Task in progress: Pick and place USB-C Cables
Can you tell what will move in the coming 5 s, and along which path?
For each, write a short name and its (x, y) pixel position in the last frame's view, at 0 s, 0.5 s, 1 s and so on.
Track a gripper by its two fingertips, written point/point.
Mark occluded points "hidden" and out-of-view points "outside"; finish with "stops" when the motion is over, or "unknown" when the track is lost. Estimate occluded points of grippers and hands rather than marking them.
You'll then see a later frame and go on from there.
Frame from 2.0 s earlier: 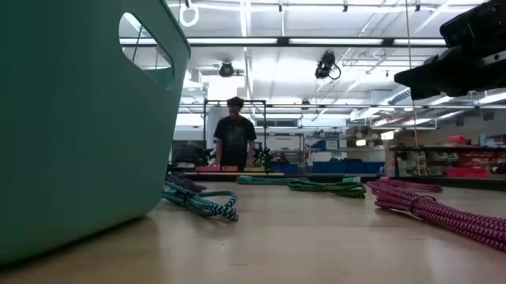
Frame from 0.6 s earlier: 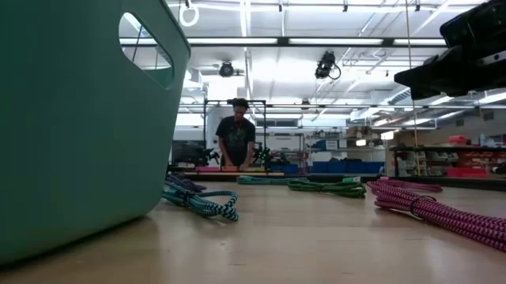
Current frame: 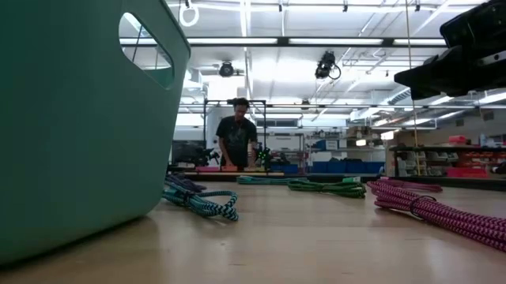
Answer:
robot's left gripper: (110, 82)/(108, 82) (110, 82)/(108, 82) (114, 80)/(112, 78) (122, 10)/(121, 7) outside (132, 9)/(131, 7) (136, 20)/(135, 18) stops
robot's right gripper: (396, 79)/(395, 80) (396, 79)/(395, 80) (396, 79)/(395, 80) (396, 79)/(395, 80) (394, 34)/(393, 34) outside outside outside (380, 35)/(380, 36) (400, 80)/(401, 80) (418, 130)/(426, 132)

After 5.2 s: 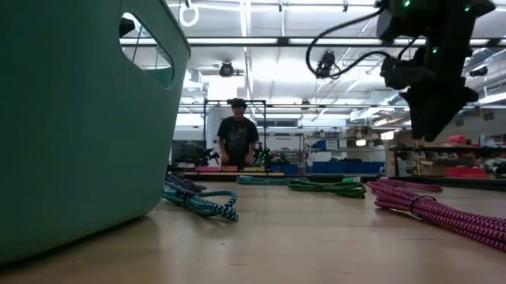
pink braided cable: (410, 185) (410, 185) (410, 186) (398, 172) (349, 101) (311, 44) hidden hidden hidden hidden hidden
robot's left gripper: (137, 23)/(136, 21) (137, 23)/(136, 21) (137, 24)/(136, 22) (137, 24)/(136, 22) (137, 25)/(137, 23) outside outside outside outside outside outside
robot's right gripper: (415, 141)/(428, 143) (399, 167)/(412, 166) (402, 188)/(415, 185) (405, 190)/(407, 189) (356, 146)/(356, 147) (306, 21)/(306, 22) outside outside outside outside outside

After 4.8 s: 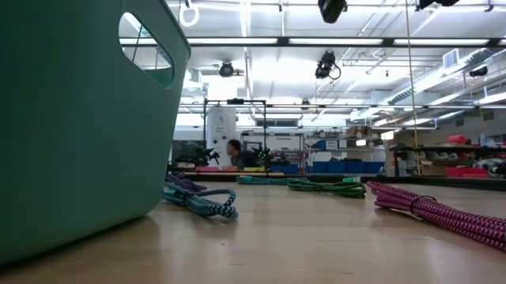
robot's left gripper: outside outside outside outside outside outside outside outside outside outside (153, 19)/outside

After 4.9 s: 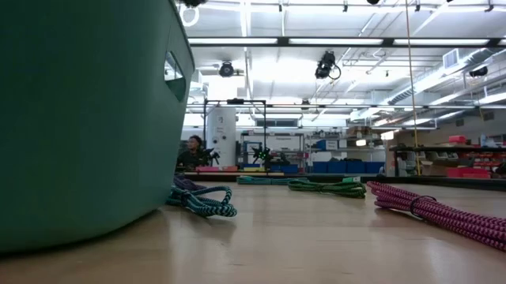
robot's left gripper: (107, 44)/(97, 15) (221, 17)/(217, 6) (189, 107)/(172, 103) (183, 158)/(165, 158) (200, 162)/(182, 165) (200, 169)/(184, 172) (197, 179)/(180, 181) (182, 193)/(174, 193) (208, 146)/(207, 146) (217, 17)/(217, 16) outside

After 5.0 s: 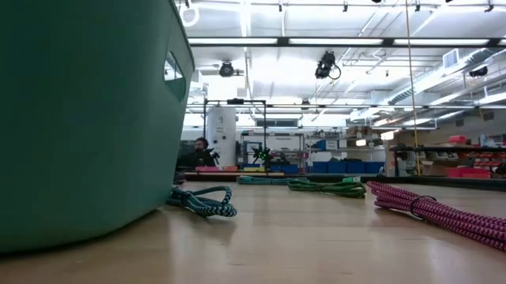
robot's left gripper: outside outside outside outside outside (63, 76)/(61, 56) (172, 16)/(175, 3) (173, 74)/(172, 72) (169, 119)/(166, 120) (172, 155)/(169, 158) (184, 162)/(181, 166)

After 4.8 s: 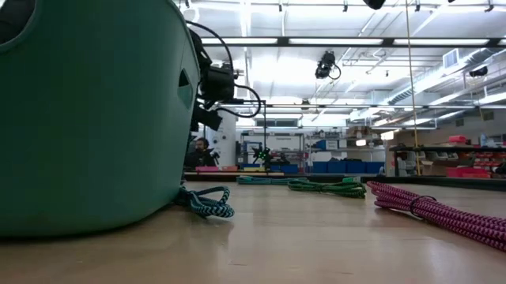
robot's left gripper: (181, 161)/(178, 165) (174, 163)/(172, 167) (174, 170)/(172, 172) (170, 180)/(169, 182) (157, 162)/(157, 162) (164, 68)/(164, 67) outside outside (109, 5)/outside (85, 62)/(83, 58) (86, 95)/(84, 93)

